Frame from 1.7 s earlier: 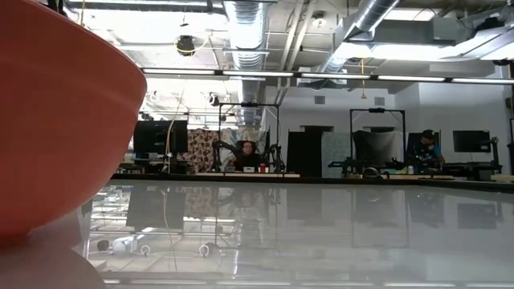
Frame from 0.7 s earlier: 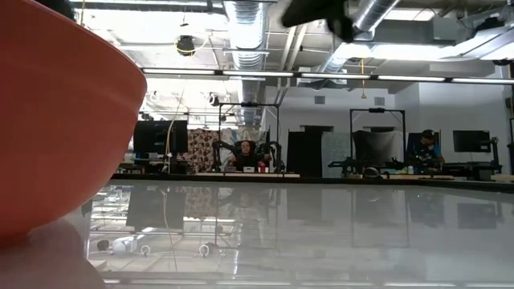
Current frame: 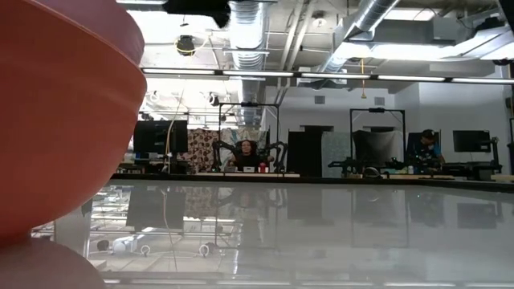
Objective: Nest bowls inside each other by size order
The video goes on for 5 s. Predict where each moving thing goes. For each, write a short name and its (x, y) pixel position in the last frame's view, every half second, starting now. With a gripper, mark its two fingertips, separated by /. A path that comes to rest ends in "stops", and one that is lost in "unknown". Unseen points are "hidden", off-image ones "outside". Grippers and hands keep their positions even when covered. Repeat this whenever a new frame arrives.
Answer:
light pink bowl: (68, 55) (67, 55) (66, 56) (72, 59) (82, 71) hidden hidden hidden hidden hidden hidden
robot's left gripper: (22, 44)/(22, 44) (17, 50)/(17, 50) (16, 50)/(16, 50) (16, 47)/(16, 47) (44, 51)/(35, 49) (99, 17)/(59, 3) outside outside outside outside outside
robot's right gripper: outside/(173, 7) outside (122, 16)/(119, 22) (124, 39)/(123, 39) (130, 44)/(130, 44) (134, 51)/(134, 51) (112, 25)/(113, 25) outside outside outside outside

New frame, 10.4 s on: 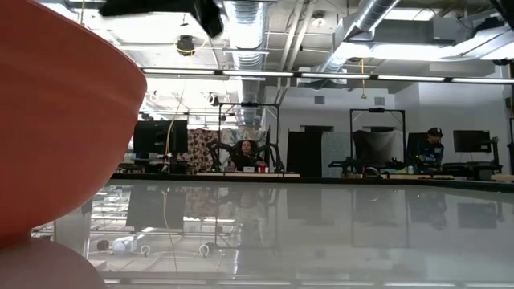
coral red bowl: (58, 116) (58, 116) (58, 116) (58, 116) (66, 112) (72, 107) (54, 63) hidden hidden hidden hidden
robot's right gripper: outside/(112, 8) (61, 47)/(81, 63) (76, 60)/(96, 75) (54, 48)/(96, 80) (61, 94)/(100, 115) (95, 155)/(105, 158) (79, 81)/(81, 82) outside outside outside outside

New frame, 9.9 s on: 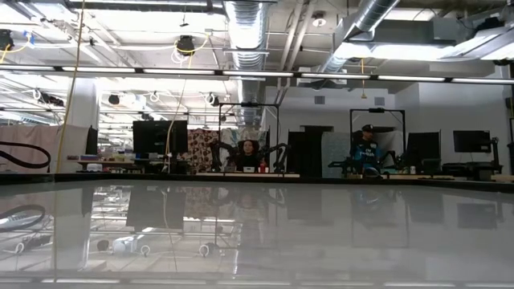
robot's right gripper: outside outside outside outside outside outside/(429, 7) (481, 34)/(475, 63) outside outside outside outside

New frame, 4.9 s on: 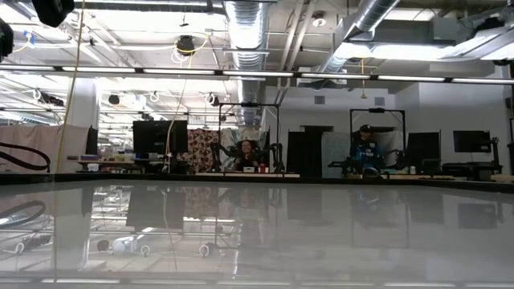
white bowl: hidden hidden (492, 75) (375, 55) hidden hidden hidden hidden hidden hidden hidden
robot's right gripper: outside outside outside (367, 101)/(367, 102) (253, 57)/(254, 57) outside/(121, 1) outside outside outside outside outside

